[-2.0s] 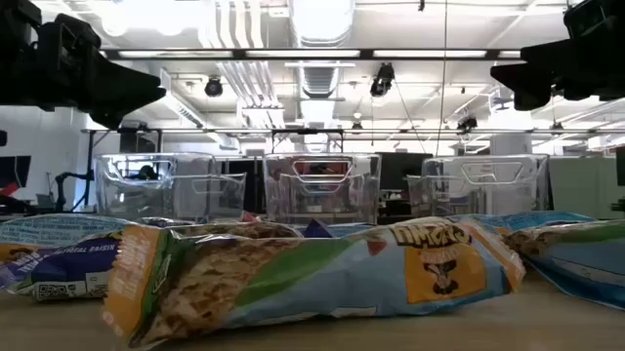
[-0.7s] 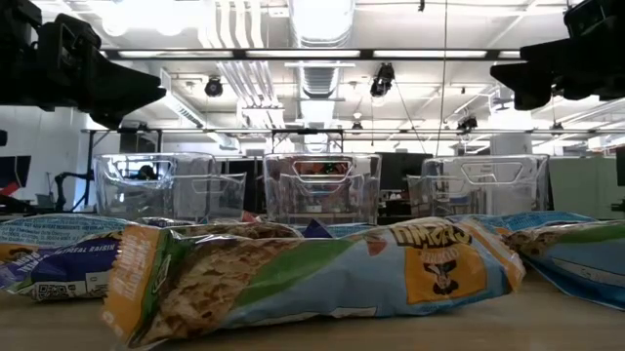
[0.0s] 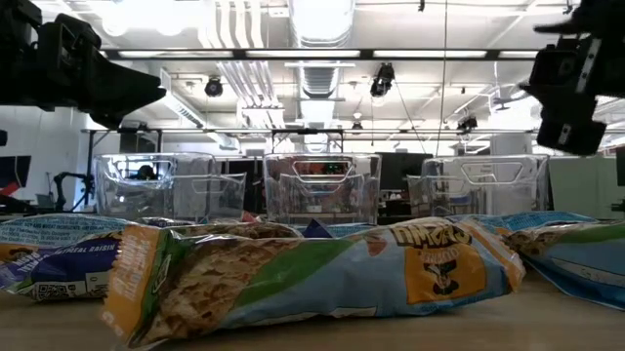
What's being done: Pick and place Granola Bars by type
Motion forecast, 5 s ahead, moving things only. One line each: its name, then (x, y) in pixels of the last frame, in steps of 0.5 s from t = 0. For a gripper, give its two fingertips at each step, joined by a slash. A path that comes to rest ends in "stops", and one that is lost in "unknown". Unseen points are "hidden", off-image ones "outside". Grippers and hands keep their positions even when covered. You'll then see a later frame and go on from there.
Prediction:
granola bar with orange ends: (537, 224) (537, 224) (537, 224) (537, 224) (537, 224) (527, 111) (491, 105) (465, 181) (461, 209) stops
blue granola bar with red ends: (503, 222) (503, 222) (503, 222) (503, 222) (503, 222) (503, 222) (503, 222) (503, 222) (503, 222) (503, 222) (471, 221)
robot's right gripper: (534, 34)/(521, 82) (554, 85)/(562, 127) outside outside outside outside (483, 118)/(493, 123) (462, 146)/(479, 154) (533, 98)/(527, 121) (520, 215)/(514, 213) (454, 238)/(459, 234)

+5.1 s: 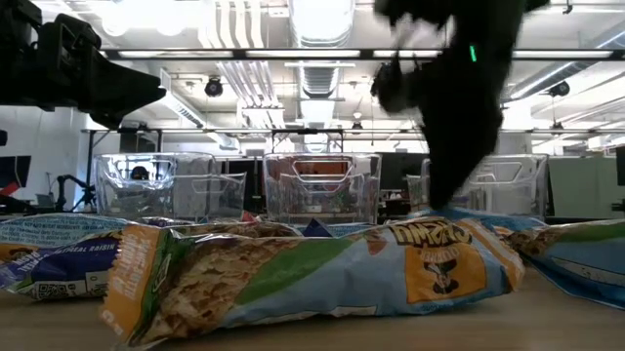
blue granola bar with red ends: (463, 220) (459, 219) (452, 211) (418, 171) (323, 117) (316, 215) stops
clear plastic bin: (156, 189) (156, 189) (156, 189) (156, 189) (156, 189) (156, 189) (157, 189) (163, 189) (169, 188) stops
robot's left gripper: (163, 98)/(159, 90) (163, 98)/(159, 90) (163, 94)/(159, 81) (163, 66)/(159, 46) (172, 84)/(172, 65) (161, 116)/(169, 104) (153, 172)/(146, 163) (133, 152)/(111, 143) (136, 185)/(133, 188) (156, 129)/(144, 119) (163, 181)/(155, 174)
robot's right gripper: (431, 205)/(435, 206) (449, 157)/(451, 161) (471, 237)/(467, 239) (401, 181)/(402, 181) (312, 107)/(314, 109) (314, 115)/(326, 131) (331, 100)/(341, 113) (348, 109)/(359, 117) (349, 120)/(360, 125) (353, 125)/(363, 130) (361, 131)/(368, 134)

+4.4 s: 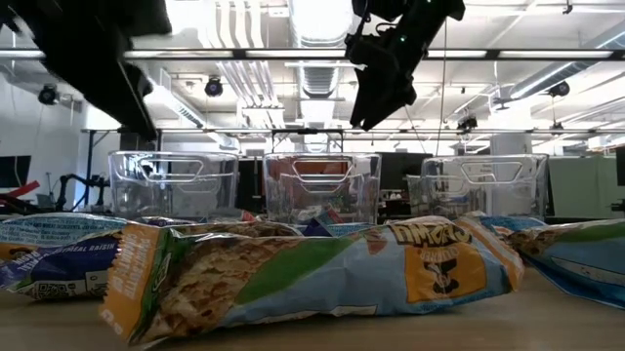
granola bar with dark blue ends: (146, 227) (146, 227) (146, 227) (132, 210) (177, 106) (187, 123) (184, 176) (183, 218) stops
robot's left gripper: (153, 128)/(144, 119) (163, 178)/(154, 171) (138, 230)/(129, 232) (131, 222)/(130, 223) (203, 72)/(203, 71) (191, 141)/(200, 135) (180, 87)/(183, 71) (68, 170)/(56, 162) (50, 224)/(40, 219) (57, 251)/(53, 254) (115, 118)/(115, 118)
robot's right gripper: (353, 125)/(363, 130) (360, 130)/(368, 134) (364, 138)/(370, 140) (360, 138)/(367, 140) (339, 112)/(349, 118) (336, 110)/(348, 117) (336, 110)/(349, 117) (337, 121)/(349, 126) (337, 129)/(349, 133) (337, 126)/(349, 130) (327, 65)/(325, 80)

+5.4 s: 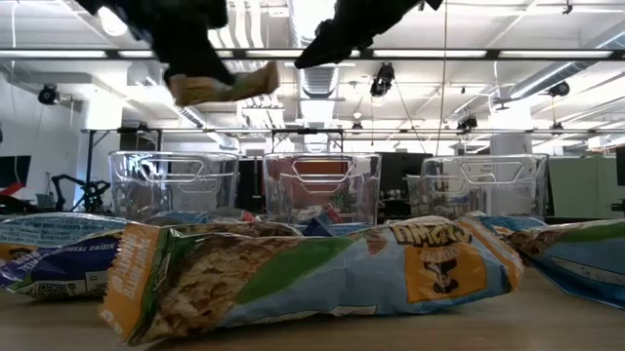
granola bar with orange ends: (225, 86) (262, 62) (283, 71) (360, 88) (431, 139) (454, 206) stops
robot's left gripper: (232, 79)/(232, 79) (269, 54)/(269, 54) (290, 55)/(290, 55) (235, 76)/(241, 66) (223, 100)/(230, 92) (202, 116)/(208, 109) (187, 131)/(187, 124) (184, 134)/(181, 127) (158, 110)/(154, 92) (136, 54)/(131, 26) (110, 77)/(107, 51)
robot's right gripper: (304, 57)/(297, 66) (300, 50)/(294, 59) (307, 62)/(304, 67) (351, 94)/(352, 94) (464, 121)/(465, 120) (446, 153)/(460, 149) (423, 116)/(438, 127) (483, 81)/(503, 105) (539, 89)/(544, 114) outside (595, 115)/(558, 132)

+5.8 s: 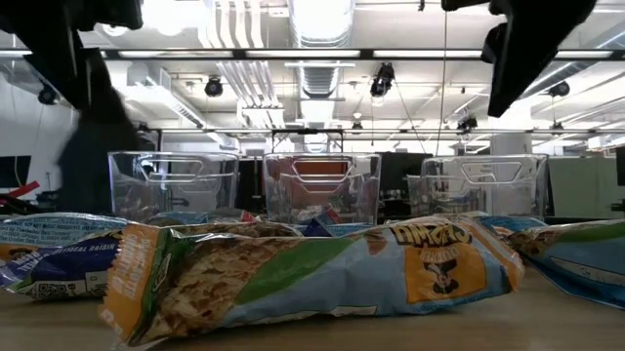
blue granola bar with red ends: (490, 231) (490, 231) (490, 231) (490, 231) (483, 226) (393, 145) (334, 168) (329, 214) stops
robot's left gripper: (83, 97)/(73, 75) (88, 123)/(81, 99) (64, 146)/(55, 125) (68, 148)/(60, 127) (73, 148)/(65, 129) (86, 148)/(80, 130) (97, 146)/(93, 128) (112, 131)/(107, 110) (191, 159)/(190, 145) (322, 164)/(325, 156) (343, 199)/(354, 198)
robot's right gripper: (503, 101)/(494, 116) (498, 126)/(475, 144) (508, 189)/(474, 192) (492, 236)/(460, 238) (474, 257)/(463, 257) (362, 96)/(363, 98) (314, 136)/(325, 148) (370, 83)/(369, 107) (418, 108)/(416, 124) (467, 96)/(461, 116) (504, 89)/(495, 108)

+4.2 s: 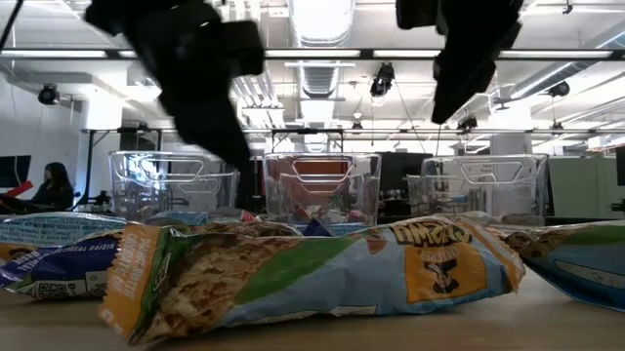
blue granola bar with red ends: hidden hidden hidden (315, 198) (333, 88) (326, 182) (326, 211) stops
blue granola bar with red ends: (356, 235) (356, 235) (356, 235) (356, 235) (356, 235) (356, 235) (356, 235) (356, 235) (359, 235) (339, 177) (306, 91)
robot's left gripper: (248, 161)/(248, 150) (342, 192)/(348, 187) (320, 237)/(330, 237) (321, 235)/(324, 235) (319, 66)/(322, 64) (314, 156)/(324, 151) (309, 65)/(317, 51) (237, 52)/(242, 30) (173, 86)/(176, 63) (156, 87)/(155, 66) (165, 93)/(165, 74)
robot's right gripper: (437, 107)/(435, 123) (485, 97)/(479, 115) (504, 93)/(496, 110) (492, 96)/(488, 110) (440, 30)/(455, 46) (434, 43)/(450, 58) (445, 50)/(452, 66) (419, 106)/(410, 130) (373, 229)/(366, 236) (342, 253)/(349, 253) (329, 97)/(336, 102)

